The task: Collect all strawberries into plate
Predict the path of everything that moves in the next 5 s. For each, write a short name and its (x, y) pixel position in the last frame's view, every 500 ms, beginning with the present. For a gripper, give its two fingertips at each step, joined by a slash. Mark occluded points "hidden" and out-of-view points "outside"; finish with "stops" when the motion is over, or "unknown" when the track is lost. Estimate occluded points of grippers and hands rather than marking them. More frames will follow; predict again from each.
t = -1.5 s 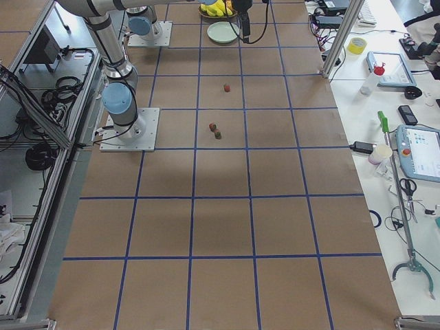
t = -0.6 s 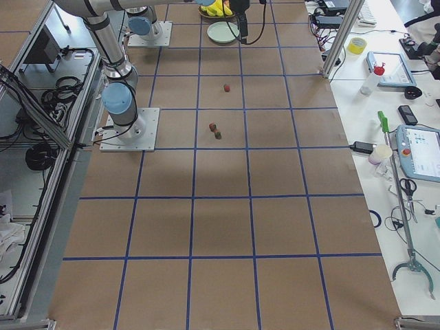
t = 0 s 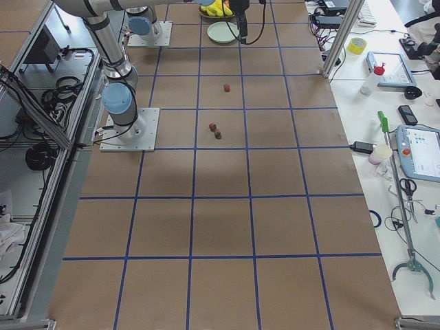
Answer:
red strawberry: (227, 88) (227, 88) (227, 88) (227, 88) (227, 88) (227, 88) (227, 88) (227, 88) (227, 79) (227, 70) (228, 63)
robot's right gripper: (241, 31)/(244, 43) (239, 31)/(242, 44) (238, 32)/(241, 45) (242, 35)/(243, 48) (243, 53)/(243, 65) (235, 77)/(233, 89) (229, 87)/(227, 95) (227, 87)/(226, 91) (229, 77)/(228, 82) (228, 64)/(227, 68) (230, 60)/(229, 64)

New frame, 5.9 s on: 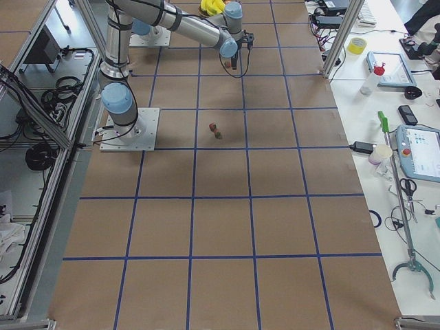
red strawberry: (212, 127) (212, 127) (212, 127) (212, 127) (212, 127) (213, 126) (216, 101) (219, 76) (221, 58) stops
robot's right gripper: (236, 59)/(235, 71) (237, 74)/(237, 87) (228, 96)/(228, 108) (217, 113)/(214, 125) (214, 120)/(210, 131) (213, 125)/(212, 129) (224, 107)/(223, 111) (224, 71)/(223, 75) (222, 52)/(221, 57) (222, 53)/(221, 57) (223, 49)/(221, 60)

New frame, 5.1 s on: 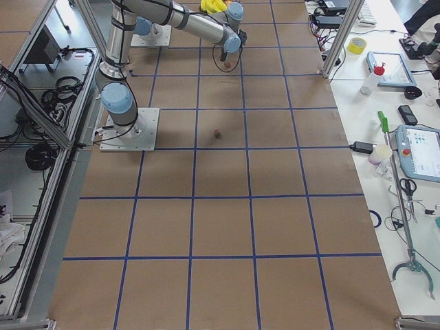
red strawberry: (218, 134) (218, 134) (218, 134) (218, 134) (218, 134) (218, 134) (219, 130) (221, 104) (222, 76) (225, 59) (231, 55)
robot's right gripper: (224, 48)/(222, 60) (233, 53)/(232, 65) (236, 74)/(237, 88) (229, 105)/(232, 119) (219, 123)/(221, 137) (217, 128)/(218, 138) (218, 128)/(218, 134) (224, 90)/(223, 95) (225, 62)/(223, 67) (229, 51)/(228, 56) (232, 52)/(231, 57)

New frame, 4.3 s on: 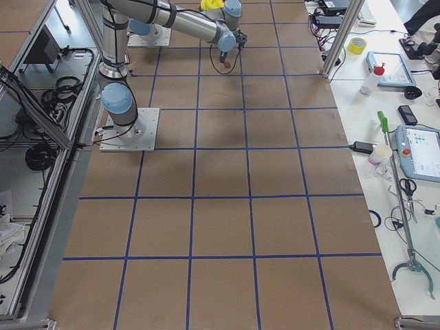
red strawberry: (222, 60) (229, 57) (231, 56) stops
robot's left gripper: outside outside outside outside outside outside outside/(230, 0) (232, 10)/(234, 19) (239, 29)/(240, 37) (240, 42)/(240, 50) (238, 50)/(238, 58)
robot's right gripper: (225, 55)/(223, 60) (233, 50)/(231, 55) (231, 54)/(229, 59) (229, 55)/(227, 61) (230, 49)/(227, 60) (233, 43)/(230, 55) (238, 46)/(237, 59) (240, 47)/(242, 60) (242, 36)/(244, 50) (236, 31)/(238, 44) (233, 33)/(235, 46)

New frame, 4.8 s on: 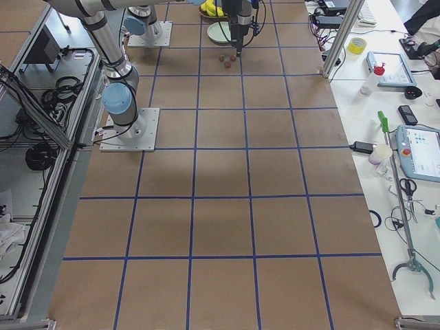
red strawberry: (232, 58) (232, 58) (232, 58) hidden hidden hidden hidden hidden (219, 28) stops
robot's left gripper: (239, 48)/(239, 56) (237, 52)/(237, 60) (234, 55)/(234, 60) (235, 56)/(235, 59) (242, 40)/(242, 42) (241, 23)/(240, 26) (231, 21)/(231, 24) (226, 24)/(226, 27) (233, 23)/(234, 30) (230, 36)/(231, 45) (228, 46)/(225, 54)

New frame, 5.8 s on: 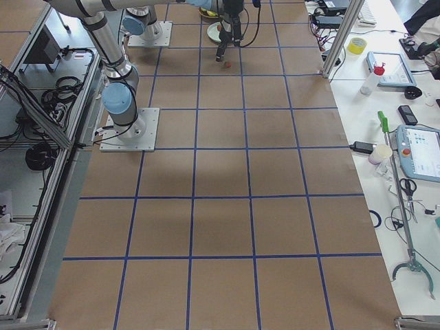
red strawberry: (221, 58) (223, 58) hidden hidden hidden (225, 32) stops
robot's left gripper: (222, 55)/(218, 62) (222, 59)/(221, 61) (229, 53)/(228, 55) (237, 34)/(235, 36) (232, 27)/(231, 29) (230, 25)/(228, 29) (233, 21)/(230, 29) (235, 34)/(236, 41) (234, 49)/(236, 57) (229, 57)/(230, 65) (226, 60)/(227, 68)

